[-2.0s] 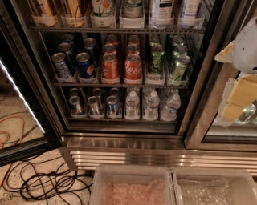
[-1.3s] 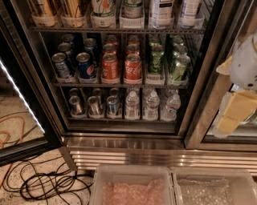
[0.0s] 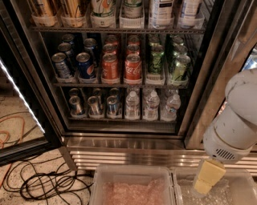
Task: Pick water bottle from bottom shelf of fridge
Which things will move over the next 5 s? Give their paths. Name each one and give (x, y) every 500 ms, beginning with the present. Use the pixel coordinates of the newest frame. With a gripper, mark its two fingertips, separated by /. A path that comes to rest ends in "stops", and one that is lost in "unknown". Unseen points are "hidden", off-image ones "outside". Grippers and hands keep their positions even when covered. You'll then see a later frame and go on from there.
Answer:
robot gripper with yellow fingers: (208, 137)/(197, 195) (202, 148)/(186, 200) (192, 156)/(166, 194) (185, 158)/(154, 187) (185, 159)/(153, 187) (185, 158)/(151, 182) (188, 153)/(151, 170) (188, 150)/(151, 162) (188, 151)/(150, 162) (192, 142)/(158, 148) (196, 135)/(163, 137)

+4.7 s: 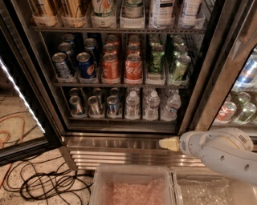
robot gripper with yellow fingers: (194, 139)/(160, 143) (197, 133)/(165, 135) (197, 129)/(165, 129) (193, 127)/(162, 126) (188, 125)/(157, 124) (184, 125)/(154, 123) (183, 122)/(153, 121) (183, 118)/(154, 117) (182, 117)/(154, 115) stops

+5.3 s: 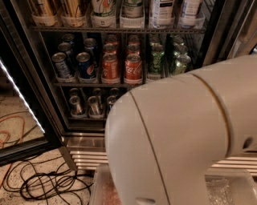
robot gripper with yellow fingers: (182, 114)/(155, 113) (182, 113)/(155, 112) (182, 112)/(155, 111) (182, 112)/(156, 111) (182, 112)/(156, 111) (181, 111)/(156, 110) (181, 111)/(156, 110) (180, 111)/(158, 110) (178, 111)/(160, 110) (177, 111)/(162, 110) (177, 111)/(162, 110)

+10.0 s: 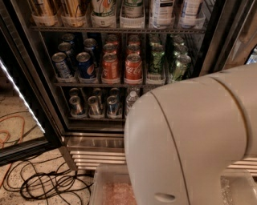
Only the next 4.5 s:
clear plastic water bottle: hidden hidden hidden (169, 108) (169, 108) (167, 119) (160, 140) (156, 145) (144, 166) (135, 182)
robot gripper with yellow fingers: (176, 111)/(162, 110) (176, 111)/(162, 110) (176, 112)/(162, 110) (175, 112)/(161, 110) (175, 112)/(161, 111) (173, 123)/(159, 121) (168, 143)/(153, 141) (164, 149)/(149, 147) (153, 168)/(137, 167) (145, 183)/(129, 181)

